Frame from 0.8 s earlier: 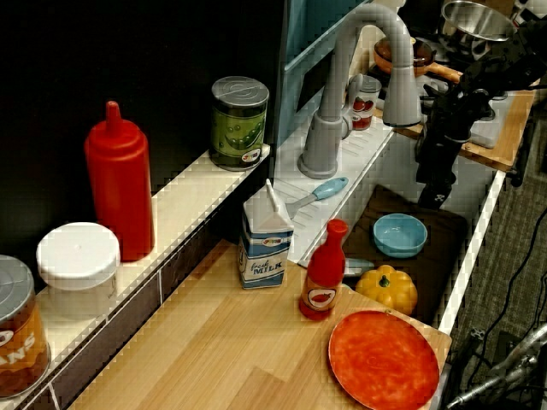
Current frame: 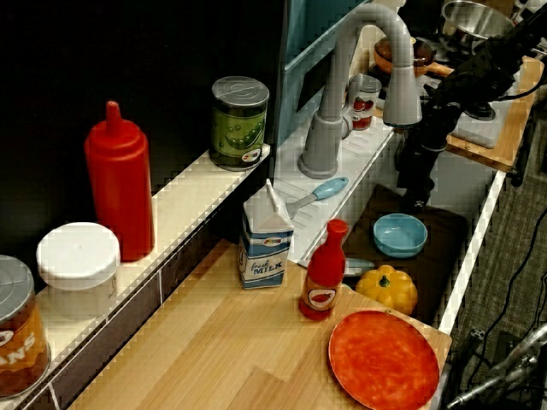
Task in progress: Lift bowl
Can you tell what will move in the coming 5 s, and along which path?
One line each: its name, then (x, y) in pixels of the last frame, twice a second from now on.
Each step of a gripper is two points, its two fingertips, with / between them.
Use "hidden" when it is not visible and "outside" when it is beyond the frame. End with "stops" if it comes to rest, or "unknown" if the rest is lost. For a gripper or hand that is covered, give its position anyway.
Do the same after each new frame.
blue bowl: (400, 235) (400, 235) (398, 235) (392, 236) (387, 236) (400, 222) (427, 198) (449, 173) (454, 145) (457, 128) (458, 124)
black robot gripper: (409, 213)/(401, 190) (395, 227)/(386, 203) (388, 233)/(378, 212) (390, 229)/(379, 214) (392, 225)/(381, 217) (411, 209)/(400, 203) (441, 186)/(430, 177) (467, 162)/(455, 151) (470, 132)/(458, 123) (472, 114)/(460, 105) (474, 111)/(462, 101)

